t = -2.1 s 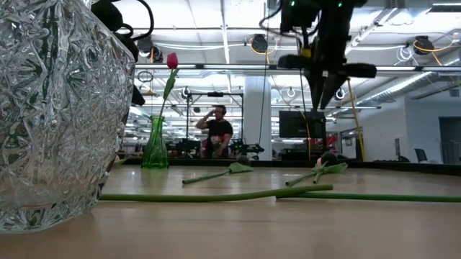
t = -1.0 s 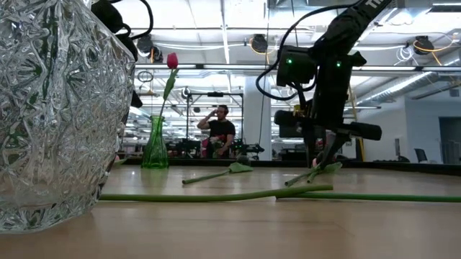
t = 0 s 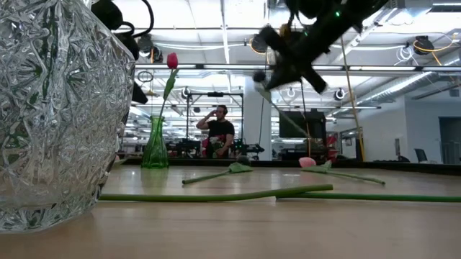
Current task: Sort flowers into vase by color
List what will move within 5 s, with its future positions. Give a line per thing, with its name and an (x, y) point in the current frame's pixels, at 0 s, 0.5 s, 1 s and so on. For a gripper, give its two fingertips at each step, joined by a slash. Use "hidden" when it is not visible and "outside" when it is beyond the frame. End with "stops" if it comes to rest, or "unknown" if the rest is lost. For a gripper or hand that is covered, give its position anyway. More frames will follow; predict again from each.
dark purple tulip: (277, 104) (217, 53) (182, 44) (171, 47) (166, 64) (157, 77) (146, 89) stops
robot's left gripper: (145, 103)/(145, 102) (143, 96)/(143, 96) (136, 101)/(136, 101) (131, 102)/(131, 101) (130, 101)/(129, 101) (129, 101)/(129, 101) (129, 101)/(129, 101) (130, 101)/(130, 101) (142, 91)/(142, 90) (147, 84)/(147, 84) (151, 80)/(151, 80)
robot's right gripper: (263, 88)/(263, 88) (221, 28)/(221, 28) (183, 14)/(183, 14) (181, 24)/(181, 24) (173, 45)/(173, 45) (167, 66)/(167, 66) (160, 69)/(164, 72) (189, 53)/(195, 58) (265, 73)/(272, 78) (334, 50)/(348, 53) (447, 55)/outside

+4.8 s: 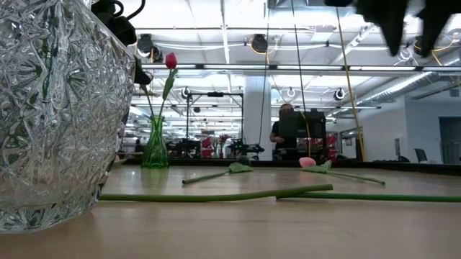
yellow tulip: (389, 197) (389, 197) (389, 197) hidden hidden (423, 66) (378, 21) hidden (305, 4) (304, 5) (300, 6)
flower with long olive-green stem: (202, 197) (202, 197) (202, 197) (208, 201) (215, 205) stops
robot's left gripper: (148, 83)/(148, 83) (151, 80)/(151, 80) (152, 79)/(152, 79) (158, 69)/(158, 68) (166, 49)/(166, 48) (183, 46)/(183, 45) (225, 16)/(226, 16) outside/(270, 5) outside outside outside
robot's right gripper: (399, 56)/(426, 57) outside outside outside outside (422, 75)/(422, 75) (360, 23)/(360, 23) outside outside outside outside

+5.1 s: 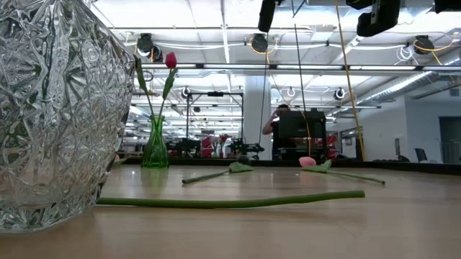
yellow tulip: (300, 6) (297, 9) (294, 12) (287, 17) (259, 17) (230, 13) hidden hidden hidden hidden hidden
robot's left gripper: outside outside outside (306, 2)/(306, 3) (282, 1)/(282, 1) outside outside outside outside outside outside
robot's right gripper: outside outside outside outside (328, 3)/(327, 16) (324, 27)/(324, 38) (360, 96)/(365, 103) (370, 95)/(376, 103) (373, 92)/(378, 100) (375, 91)/(380, 99) (376, 89)/(380, 97)

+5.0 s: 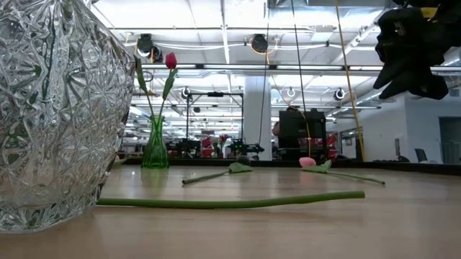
yellow tulip: hidden hidden hidden (9, 32) (16, 101) stops
robot's left gripper: outside outside outside outside outside outside outside outside outside (136, 2)/outside (114, 11)/(107, 3)
robot's right gripper: (376, 89)/(380, 97) (371, 84)/(375, 93) (371, 84)/(375, 93) (368, 82)/(374, 91) (364, 78)/(369, 87) (358, 86)/(365, 95) (341, 95)/(348, 104) (324, 108)/(332, 116) (288, 101)/(294, 108) (291, 108)/(298, 111) (329, 152)/(339, 152)

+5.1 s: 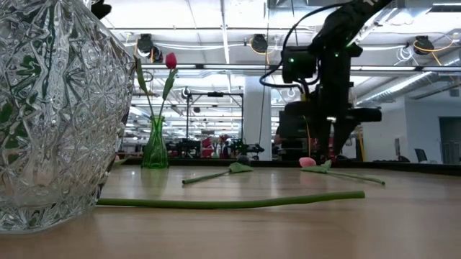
pink tulip: (331, 170) (334, 171) (335, 171) (331, 143) (308, 55) hidden hidden hidden hidden (56, 36) (40, 54)
robot's left gripper: (108, 11)/(101, 3) (89, 6)/outside (89, 6)/outside (89, 6)/outside (89, 6)/outside (96, 11)/(90, 5) (97, 13)/(91, 6) (97, 13)/(91, 7) (97, 14)/(91, 7) (95, 13)/(89, 6) (93, 11)/(87, 4)
robot's right gripper: (324, 155)/(334, 155) (315, 172)/(326, 172) (321, 179)/(328, 179) (309, 140)/(309, 140) (297, 15)/(297, 15) outside outside outside outside outside outside

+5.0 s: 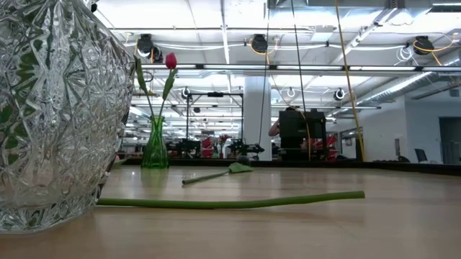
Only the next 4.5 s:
pink tulip: (40, 54) (37, 84) (36, 101) stops
robot's left gripper: (93, 11)/(87, 4) (93, 11)/(87, 4) (92, 17)/(86, 9) (101, 53)/(101, 52) (109, 67)/(109, 65) (110, 67)/(110, 65) (116, 73)/(116, 62) (121, 86)/(126, 71) (138, 95)/(148, 85) (104, 110)/(121, 103)
robot's right gripper: outside outside outside (338, 12)/(341, 19) (342, 53)/(347, 57) (283, 95)/(284, 96) (272, 107)/(273, 108) (281, 124)/(282, 125) (286, 129)/(287, 129) (292, 131)/(293, 131)

